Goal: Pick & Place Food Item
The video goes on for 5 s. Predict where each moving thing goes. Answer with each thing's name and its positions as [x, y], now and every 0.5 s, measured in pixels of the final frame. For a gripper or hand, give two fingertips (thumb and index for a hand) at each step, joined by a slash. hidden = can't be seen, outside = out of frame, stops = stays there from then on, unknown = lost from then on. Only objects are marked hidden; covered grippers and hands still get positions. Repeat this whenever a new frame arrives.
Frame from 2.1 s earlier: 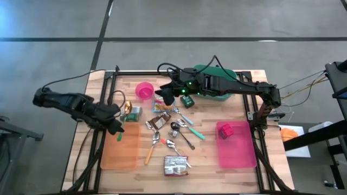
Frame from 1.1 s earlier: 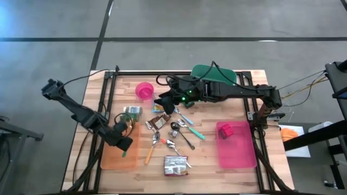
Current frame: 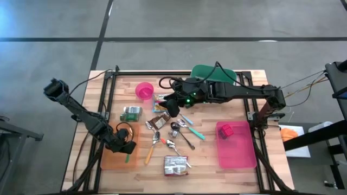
robot's left gripper: [129, 153]/[129, 153] [131, 149]/[131, 149] [131, 146]/[131, 146] [132, 150]/[132, 150] [131, 152]/[131, 152] [130, 152]/[131, 153] [128, 152]/[132, 154] [128, 152]/[133, 154] [130, 149]/[134, 151] [135, 134]/[138, 137] [135, 122]/[138, 126]
robot's right gripper: [160, 104]/[164, 99] [160, 103]/[164, 98] [160, 100]/[164, 95] [160, 98]/[165, 93] [160, 98]/[165, 93] [160, 98]/[165, 93] [160, 98]/[165, 94] [161, 99]/[166, 95] [168, 103]/[174, 99] [177, 103]/[183, 98] [176, 98]/[182, 93]

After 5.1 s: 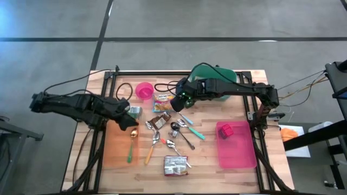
robot's right gripper: [176, 98]/[182, 93] [181, 102]/[190, 97] [178, 112]/[188, 103] [176, 136]/[180, 123] [171, 140]/[175, 127] [172, 140]/[176, 128] [173, 138]/[176, 130] [174, 136]/[176, 131] [174, 135]/[175, 134] [176, 140]/[177, 138] [175, 141]/[177, 134]

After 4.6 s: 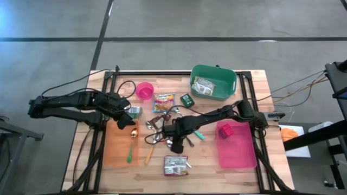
small clear cup: hidden hidden hidden hidden hidden hidden hidden hidden [156, 106] [155, 102] [153, 100]
robot's left gripper: [132, 119]/[135, 124] [132, 119]/[135, 124] [132, 120]/[135, 124] [131, 120]/[134, 124] [131, 120]/[134, 124] [131, 120]/[134, 124] [131, 120]/[134, 124] [135, 118]/[137, 123] [146, 103]/[146, 110] [150, 96]/[150, 104] [154, 96]/[152, 105]
robot's right gripper: [176, 140]/[177, 136] [176, 142]/[177, 134] [174, 138]/[174, 129] [176, 136]/[176, 129] [178, 139]/[177, 129] [180, 137]/[179, 128] [178, 136]/[178, 130] [166, 131]/[168, 124] [159, 110]/[162, 104] [152, 106]/[155, 100] [151, 108]/[153, 102]

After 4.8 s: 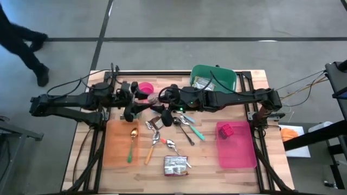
small clear cup: [153, 100] [152, 100] [151, 100] [150, 100] [149, 100] [147, 102] [142, 110] [142, 119] [151, 124] [157, 123] [159, 121]
robot's left gripper: [154, 97]/[152, 105] [154, 94]/[152, 105] [153, 93]/[150, 104] [158, 95]/[155, 105] [157, 98]/[155, 104] [156, 101]/[153, 107] [147, 110]/[144, 116] [148, 118]/[145, 123] [155, 129]/[151, 132] [160, 124]/[156, 127] [163, 123]/[159, 126]
robot's right gripper: [151, 107]/[153, 101] [149, 107]/[150, 100] [148, 107]/[149, 100] [148, 108]/[149, 101] [148, 108]/[149, 101] [147, 110]/[149, 100] [151, 113]/[153, 103] [153, 119]/[151, 105] [159, 127]/[155, 114] stops

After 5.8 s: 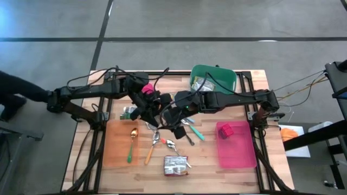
small clear cup: [158, 120] [158, 121] [158, 121] [158, 121] [158, 121] [158, 121] [160, 118] [166, 116] hidden hidden hidden
hand on the left: outside [5, 68]/[2, 70] [15, 118]/[17, 123] outside outside outside outside outside outside outside outside
robot's left gripper: [162, 122]/[158, 125] [160, 124]/[156, 126] [160, 123]/[157, 125] [160, 122]/[157, 125] [161, 122]/[157, 125] [162, 121]/[156, 125] [161, 118]/[154, 123] [150, 101]/[144, 105] [145, 94]/[140, 99] stops
robot's right gripper: [158, 130]/[153, 119] [157, 128]/[155, 121] [158, 131]/[154, 120] [158, 131]/[154, 121] [157, 128]/[154, 121] [158, 128]/[156, 121] [160, 128]/[160, 121] [180, 124]/[183, 118] [204, 125]/[208, 120] [228, 129]/[233, 126] [237, 129]/[242, 127]

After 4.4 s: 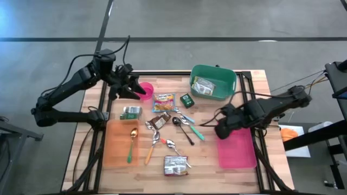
robot's right gripper: [225, 128]/[230, 125] [236, 129]/[242, 127] [239, 129]/[244, 127] [234, 130]/[240, 129] [233, 131]/[239, 132] [230, 131]/[235, 133] [227, 132]/[233, 133] [225, 132]/[234, 133] [224, 132]/[236, 132] [216, 129]/[227, 125] [201, 130]/[206, 125]

